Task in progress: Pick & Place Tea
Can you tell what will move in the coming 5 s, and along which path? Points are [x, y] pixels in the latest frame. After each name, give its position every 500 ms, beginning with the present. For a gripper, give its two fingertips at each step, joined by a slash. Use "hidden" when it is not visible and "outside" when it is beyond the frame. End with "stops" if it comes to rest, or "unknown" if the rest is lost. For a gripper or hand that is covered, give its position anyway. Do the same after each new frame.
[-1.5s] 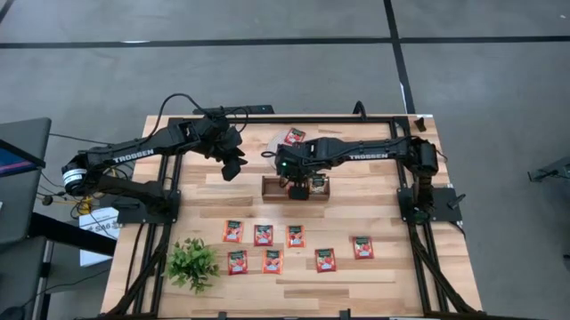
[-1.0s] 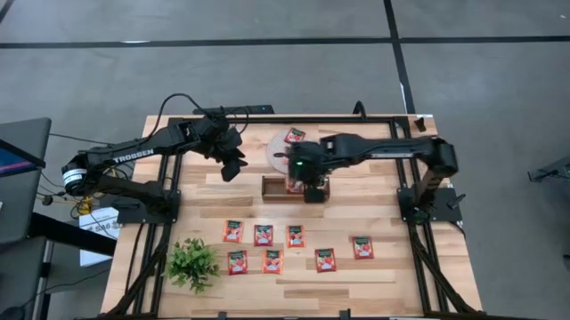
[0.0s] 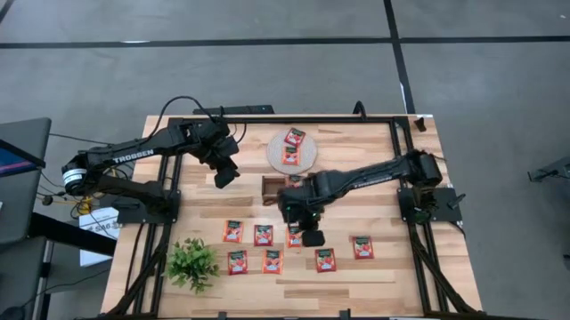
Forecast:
orange tea packet: [296, 236] hidden hidden [296, 236] [295, 236] [294, 232] [293, 228] hidden [289, 184] stops
robot's right gripper: [303, 231]/[303, 231] [294, 231]/[294, 230] [296, 230]/[296, 224] [299, 228]/[300, 223] [301, 229]/[301, 225] [302, 228]/[302, 228] [300, 222]/[300, 222] [299, 191]/[299, 191] [299, 173]/[299, 173] [301, 177]/[301, 177] [299, 178]/[299, 178]

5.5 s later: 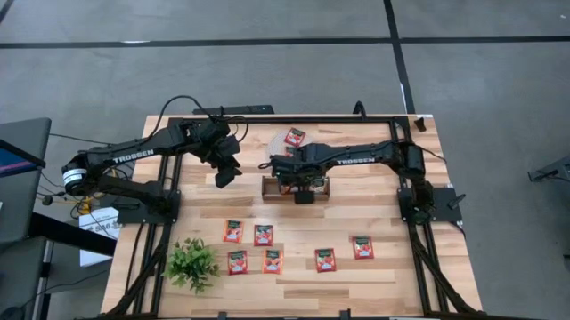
robot's left gripper: [241, 167]/[242, 173] [241, 167]/[242, 173] [241, 167]/[242, 173] [241, 168]/[242, 175] [242, 193]/[241, 201] [234, 199]/[235, 207] [233, 204]/[233, 212] [238, 215]/[237, 223] [235, 217]/[235, 224] [237, 220]/[237, 225] [237, 221]/[237, 221]
robot's right gripper: [299, 180]/[299, 180] [299, 184]/[299, 184] [299, 185]/[299, 182] [304, 179]/[304, 172] [320, 193]/[322, 187] [337, 208]/[338, 201] [363, 205]/[364, 197] [372, 198]/[373, 191] [365, 203]/[365, 197] [360, 203]/[361, 197] [359, 195]/[360, 189]

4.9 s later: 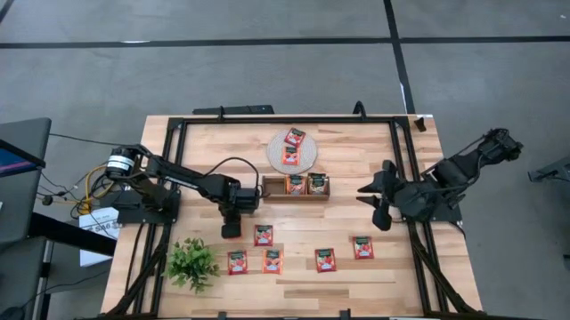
orange tea packet: [232, 229] [245, 222] [268, 212] [286, 203] [288, 199] [287, 196] [290, 196] [293, 196] [293, 196] [289, 195] [289, 192]
robot's left gripper: [237, 221]/[237, 221] [245, 215]/[245, 215] [263, 206]/[263, 206] [284, 192]/[284, 192] [284, 190]/[284, 190] [281, 189]/[281, 189] [286, 189]/[286, 189] stops
robot's right gripper: [356, 198]/[358, 192] [363, 188]/[365, 183] [345, 206]/[346, 202] [322, 203]/[323, 198] [303, 199]/[304, 188] [295, 195]/[294, 184] [293, 199]/[293, 188] [293, 198]/[293, 189] [293, 193]/[293, 193] [294, 190]/[294, 190] [294, 187]/[294, 187]

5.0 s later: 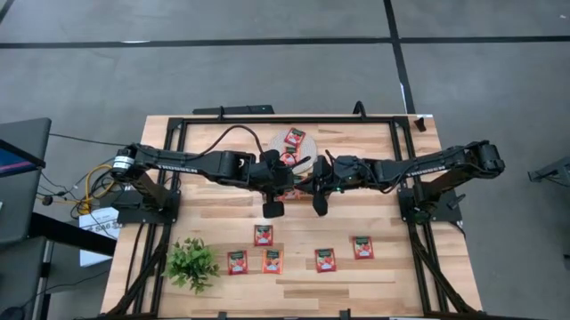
orange tea packet: [289, 192] [289, 190] [289, 188] [295, 181] [295, 182] [295, 183] stops
robot's left gripper: [289, 186]/[289, 186] [288, 184]/[288, 184] [291, 174]/[291, 179] [257, 160]/[259, 169] [249, 162]/[252, 170] [252, 162]/[255, 171] [253, 162]/[256, 171] stops
robot's right gripper: [294, 187]/[294, 187] [294, 185]/[294, 185] [295, 183]/[295, 183] [297, 172]/[297, 172] [299, 172]/[299, 172] [298, 178]/[298, 178] [299, 179]/[299, 179] [298, 183]/[298, 183] [299, 184]/[300, 183] stops

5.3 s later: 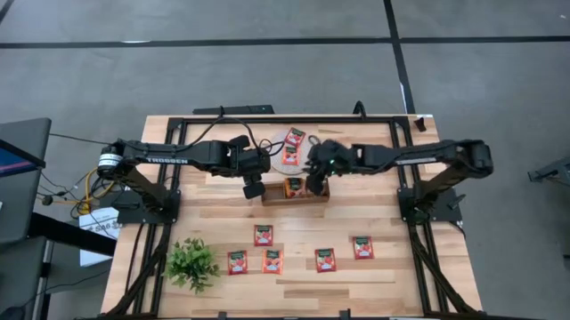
robot's left gripper: [257, 162]/[259, 171] [257, 169]/[260, 178] [248, 190]/[250, 199] [267, 216]/[267, 225] [273, 237]/[271, 246] [279, 246]/[278, 255] [279, 247]/[278, 255] [276, 249]/[275, 254] [285, 252]/[285, 252] [288, 245]/[288, 245] [294, 212]/[294, 212]
robot's right gripper: [302, 170]/[304, 165] [319, 174]/[321, 169] [315, 224]/[314, 219] [322, 229]/[321, 225] [327, 222]/[327, 217] [333, 205]/[333, 201] [341, 200]/[341, 196] stops

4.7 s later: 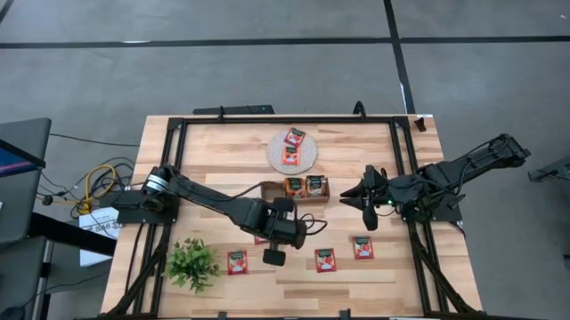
robot's left gripper: [289, 233]/[289, 233] [299, 197]/[299, 197] [299, 177]/[299, 177] [300, 177]/[300, 177] [302, 179]/[302, 179] [300, 183]/[300, 183] [301, 184]/[301, 184] [298, 182]/[299, 187] [301, 164]/[302, 174] [289, 135]/[292, 142] [287, 137]/[291, 143]

